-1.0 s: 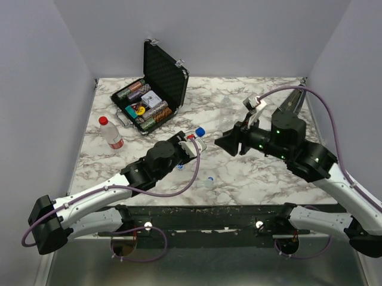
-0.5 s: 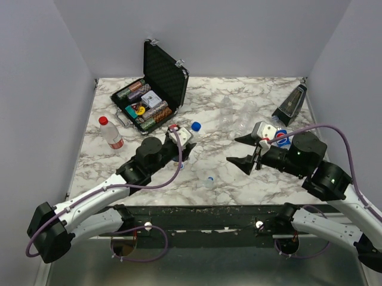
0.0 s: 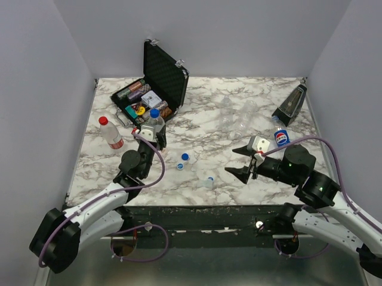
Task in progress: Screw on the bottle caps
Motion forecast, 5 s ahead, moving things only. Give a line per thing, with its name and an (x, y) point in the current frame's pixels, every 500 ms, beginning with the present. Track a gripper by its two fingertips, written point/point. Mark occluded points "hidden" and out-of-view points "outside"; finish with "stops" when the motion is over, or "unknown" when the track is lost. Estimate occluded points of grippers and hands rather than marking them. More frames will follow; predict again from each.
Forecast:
blue-capped bottle with blue label: (156, 129) (148, 131) (150, 134) (151, 136) (153, 135) (157, 133) (168, 133) stops
robot's left gripper: (153, 121)/(165, 124) (143, 123)/(155, 124) (145, 125)/(157, 126) (147, 130)/(159, 131) (149, 137)/(163, 138) (149, 141)/(163, 143) (150, 138)/(160, 138) (162, 111)/(180, 115) (177, 114)/(189, 124) (183, 114)/(192, 123) (184, 121)/(187, 125)

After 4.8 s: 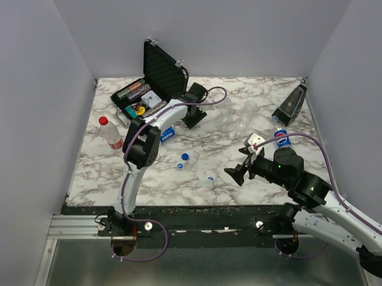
blue-capped bottle with blue label: (168, 133) (167, 134) (162, 132) (159, 134) (158, 137) stops
robot's left gripper: (183, 119)/(189, 126) (183, 119)/(186, 123) (162, 102)/(168, 103) (153, 115)/(159, 116) (152, 116)/(159, 117) (153, 120)/(159, 122) (149, 120)/(163, 124) (142, 119)/(162, 123) (116, 115)/(139, 117) (84, 140)/(108, 136) (90, 144)/(114, 139)
robot's right gripper: (225, 168)/(239, 150) (226, 168)/(240, 150) (228, 167)/(242, 149) (228, 167)/(242, 149) (228, 167)/(242, 149) (228, 168)/(241, 150) (227, 168)/(241, 150) (228, 169)/(241, 150) (242, 155)/(262, 141) (277, 145)/(302, 141) (275, 143)/(300, 141)

